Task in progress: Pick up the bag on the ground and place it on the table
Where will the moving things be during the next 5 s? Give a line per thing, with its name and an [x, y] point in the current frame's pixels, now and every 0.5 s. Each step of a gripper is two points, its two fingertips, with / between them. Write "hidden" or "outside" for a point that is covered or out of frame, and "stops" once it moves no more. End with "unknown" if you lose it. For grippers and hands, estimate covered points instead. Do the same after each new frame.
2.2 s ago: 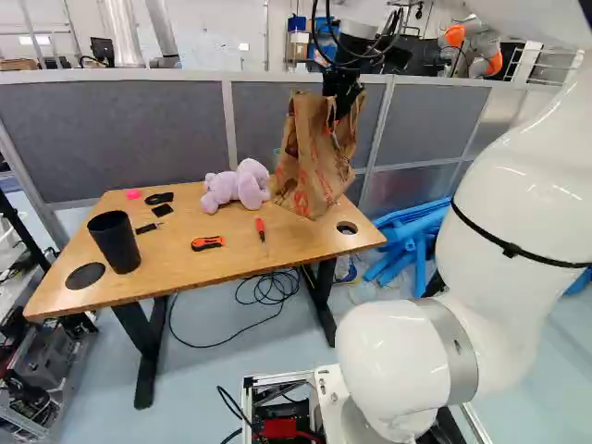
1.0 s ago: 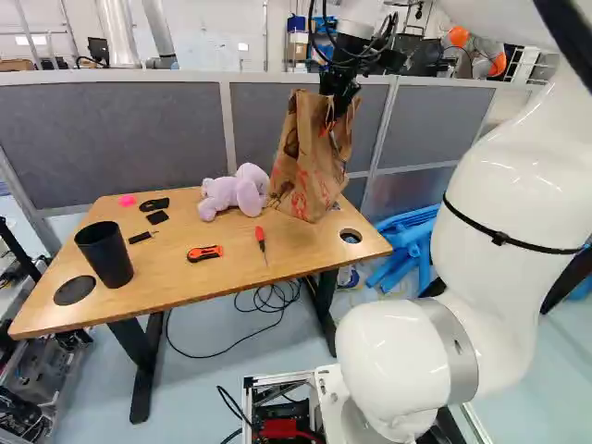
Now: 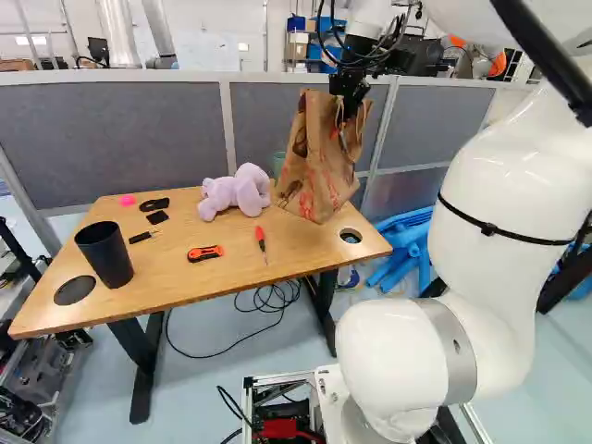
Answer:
brown paper bag: [321, 157] [330, 156] [337, 158] [339, 166] [337, 177] [335, 188] [334, 197] [334, 204] stops
robot's right gripper: [332, 141]/[334, 142] [340, 143]/[341, 144] [345, 145]/[346, 145] [345, 155]/[346, 155] [342, 166]/[343, 166] [340, 177]/[341, 177] [339, 190]/[340, 190] [339, 193]/[340, 193] [332, 186]/[348, 195] [330, 181]/[352, 193] [331, 171]/[354, 185]

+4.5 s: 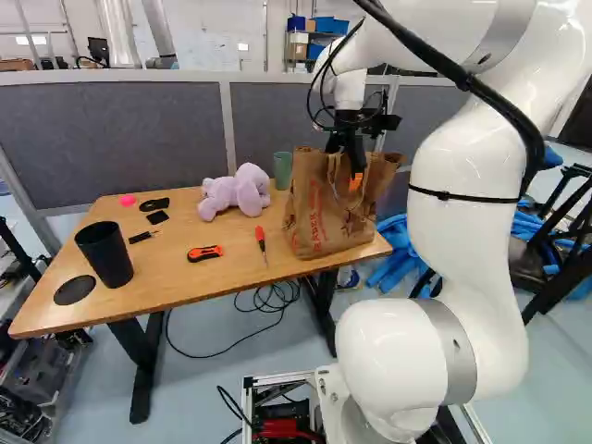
brown paper bag: [334, 203] [334, 204] [335, 205] [335, 205] [335, 205] [334, 204] [332, 199] [330, 193] [326, 186] [323, 179] [320, 172]
robot's right gripper: [330, 181]/[352, 193] [331, 171]/[354, 185] [334, 162]/[358, 176] [337, 151]/[362, 165] [339, 137]/[365, 153] stops

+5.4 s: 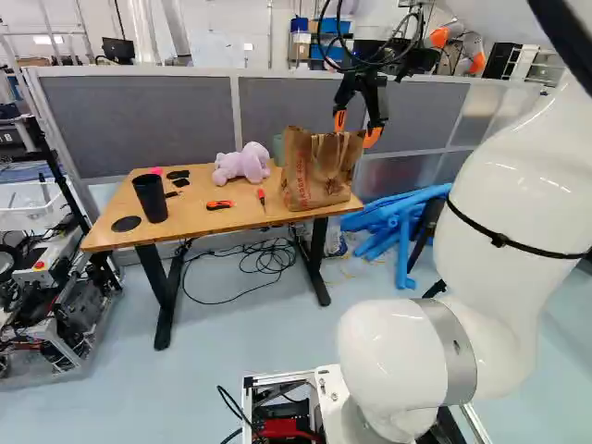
robot's right gripper: [339, 134]/[365, 151] [339, 135]/[365, 152] [336, 138]/[363, 157] [331, 143]/[359, 165] [326, 150]/[355, 174] [319, 159]/[350, 183] [314, 168]/[347, 190] [310, 178]/[345, 194] [308, 186]/[345, 196] [307, 193]/[345, 198] [307, 198]/[346, 199]

